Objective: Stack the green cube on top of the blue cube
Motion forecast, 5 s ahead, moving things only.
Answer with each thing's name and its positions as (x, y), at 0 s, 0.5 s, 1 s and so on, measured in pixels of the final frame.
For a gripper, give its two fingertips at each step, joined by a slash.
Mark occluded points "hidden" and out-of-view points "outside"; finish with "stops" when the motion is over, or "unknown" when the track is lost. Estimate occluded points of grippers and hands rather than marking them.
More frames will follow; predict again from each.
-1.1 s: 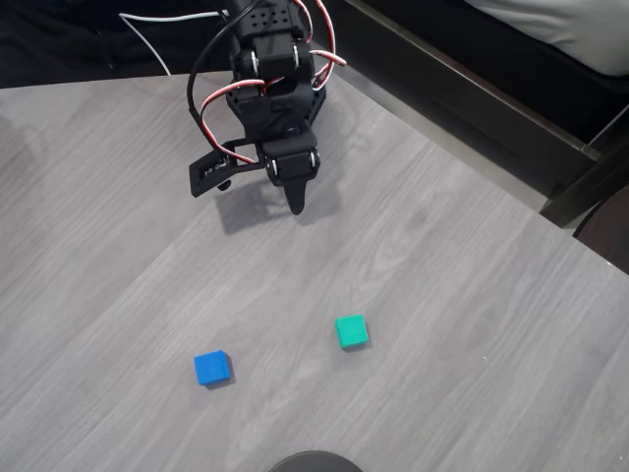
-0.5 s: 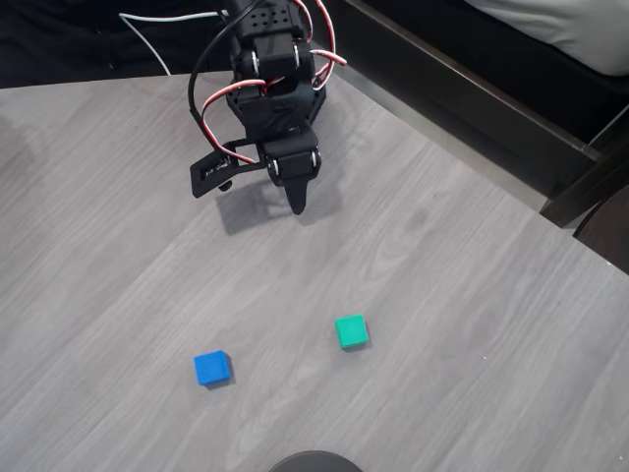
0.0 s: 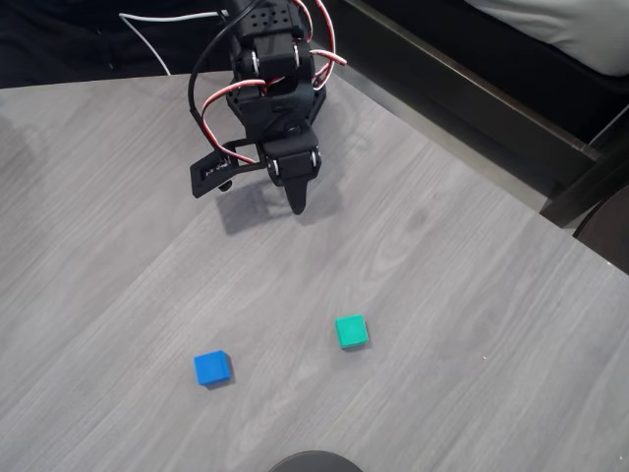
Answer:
green cube: (351, 331) (351, 331) (351, 331) (351, 331) (351, 331) (351, 331) (334, 333) (313, 334) (213, 333) (204, 343) (202, 362)
gripper: (295, 210)/(295, 210) (295, 210)/(295, 210) (296, 215)/(296, 215) (324, 238)/(324, 238) (351, 307)/(355, 317) (349, 313)/(362, 348) (347, 318)/(356, 343) (314, 326)/(320, 342) (216, 325)/(218, 342) (207, 332)/(208, 349) (206, 349)/(207, 366)

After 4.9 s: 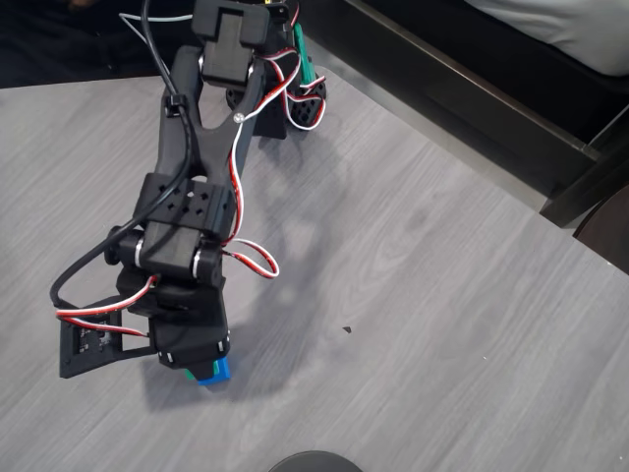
gripper: (205, 350)/(206, 367) (206, 351)/(208, 368) (210, 353)/(211, 371) (213, 356)/(215, 374) (213, 357)/(215, 375) (211, 356)/(213, 385) (212, 350)/(215, 381) (207, 346)/(210, 384) (211, 253)/(206, 289) (237, 184)/(237, 184) (262, 210)/(262, 210)

